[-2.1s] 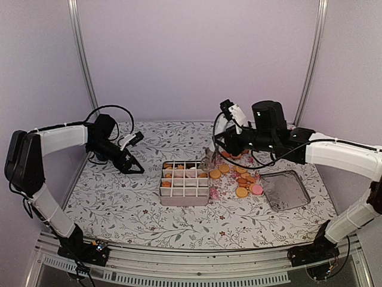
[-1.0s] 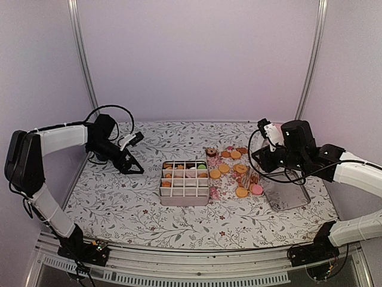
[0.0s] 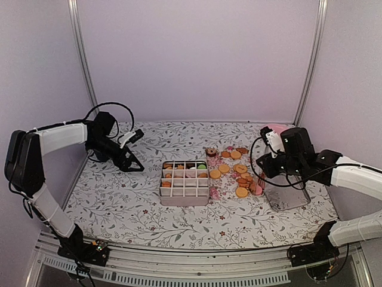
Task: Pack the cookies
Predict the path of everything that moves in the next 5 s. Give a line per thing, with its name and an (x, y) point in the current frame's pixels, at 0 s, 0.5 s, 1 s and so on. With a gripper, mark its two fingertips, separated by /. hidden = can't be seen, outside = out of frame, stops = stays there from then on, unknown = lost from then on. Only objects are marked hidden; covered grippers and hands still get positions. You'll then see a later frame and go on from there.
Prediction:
white-handled metal tongs: (263, 168) (259, 154) (217, 144) (180, 156) (180, 156) (185, 156) (221, 158) (252, 159) (253, 155) (252, 153) (253, 152)
pink round cookie: (257, 190) (252, 176) (212, 168) (178, 182) (178, 182) (178, 185) stops
robot's right gripper: (258, 161)/(265, 158) (256, 145)/(263, 142) (209, 134)/(215, 131) (177, 150)/(183, 145) (176, 149)/(183, 144) (178, 148)/(185, 142) (227, 138)/(235, 134) (249, 151)/(258, 148) (248, 147)/(255, 144) stops

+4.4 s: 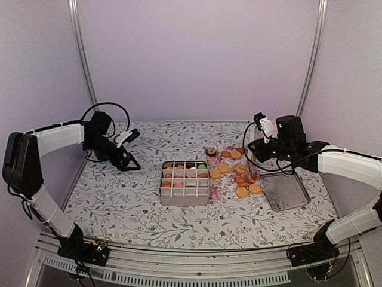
white-handled metal tongs: (252, 153) (253, 152) (254, 151) (251, 141) (219, 133) (200, 148) (202, 145) (221, 135) (234, 134) (241, 145) (245, 154)
small orange cookie: (251, 178) (252, 177) (252, 175) (250, 165) (214, 163) (197, 182) (192, 183) (191, 185) stops
robot's right gripper: (249, 145)/(256, 143) (249, 145)/(254, 143) (250, 143)/(255, 141) (250, 134)/(255, 132) (224, 121)/(228, 119) (199, 140)/(202, 139) (194, 141)/(197, 140) (196, 140)/(201, 137) (239, 126)/(246, 124) (243, 143)/(251, 140) (242, 149)/(250, 146)

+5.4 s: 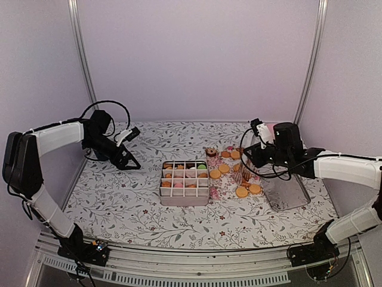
white-handled metal tongs: (247, 157) (250, 153) (255, 151) (257, 158) (255, 153) (242, 147) (210, 153) (204, 154) (217, 140) (242, 146) (245, 151)
brown leaf-shaped cookie: (245, 183) (249, 181) (251, 181) (252, 181) (249, 174) (236, 169) (208, 176) (204, 181) (203, 184) stops
round tan cookie: (245, 185) (242, 177) stops
robot's right gripper: (245, 151)/(251, 148) (247, 144)/(252, 142) (252, 144)/(260, 141) (254, 153)/(262, 149) (255, 151)/(260, 149) (243, 128)/(248, 126) (202, 147)/(206, 143) (201, 150)/(208, 144) (212, 135)/(219, 130) (241, 138)/(249, 135) (241, 143)/(249, 140)

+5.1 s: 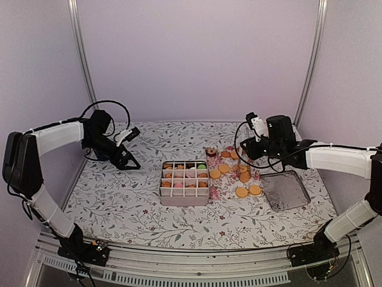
white-handled metal tongs: (245, 151) (248, 150) (233, 143) (193, 142) (162, 161) (160, 163) (159, 164) (164, 158) (170, 152) (219, 128) (237, 140)
round tan cookie: (244, 177) (245, 177) (229, 173) (193, 173) (167, 188) (167, 188) (166, 189) (166, 191) (166, 194) stops
robot's right gripper: (241, 144)/(249, 141) (247, 146)/(253, 144) (243, 131)/(248, 129) (190, 131)/(195, 128) (162, 152)/(167, 147) (160, 157)/(165, 151) (159, 157)/(164, 151) (157, 158)/(163, 152) (160, 153)/(166, 146) (226, 119)/(232, 116) (246, 138)/(253, 135)

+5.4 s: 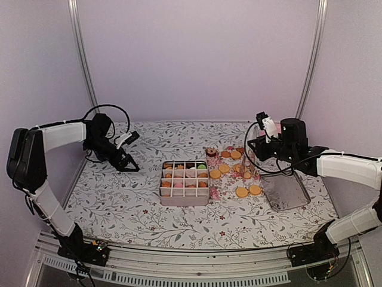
white-handled metal tongs: (251, 150) (250, 151) (250, 151) (250, 151) (252, 148) (252, 147) (253, 148) (251, 151) (245, 150) (240, 157) (235, 158)
small round tan cookie: (247, 175) (247, 175) (248, 175) (250, 174) (250, 174) (250, 174) (249, 175) (246, 178) (240, 181) stops
robot's right gripper: (249, 142)/(256, 140) (250, 146)/(257, 143) (249, 145)/(255, 142) (248, 143)/(253, 141) (254, 136)/(258, 134) (252, 138)/(256, 136) (253, 139)/(258, 137) (249, 143)/(253, 141) (242, 144)/(248, 141) (241, 146)/(248, 142) (242, 150)/(248, 147)

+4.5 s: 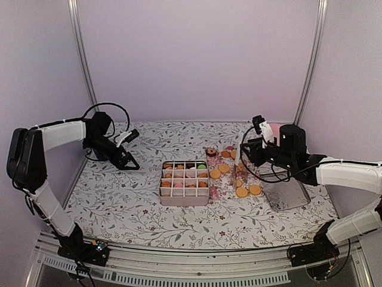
white-handled metal tongs: (239, 158) (235, 158) (230, 158) (232, 159) (235, 158) (222, 133) (206, 107) (200, 100) (196, 103) (202, 125) (205, 133)
robot's left gripper: (130, 160)/(138, 168) (130, 160)/(138, 168) (131, 160)/(139, 167) (128, 156)/(137, 164) (130, 154)/(139, 163) (156, 136)/(163, 145) (194, 133)/(191, 136) (195, 137)/(193, 137) (190, 138)/(190, 138) (185, 163)/(185, 163) (183, 168)/(183, 168)
robot's right gripper: (241, 146)/(248, 142) (242, 150)/(247, 147) (228, 144)/(233, 143) (231, 160)/(234, 159) (234, 160)/(234, 159) (230, 131)/(231, 131) (208, 112)/(209, 112) (199, 105)/(200, 106) (194, 108)/(204, 107) (205, 113)/(209, 105) (208, 128)/(208, 122)

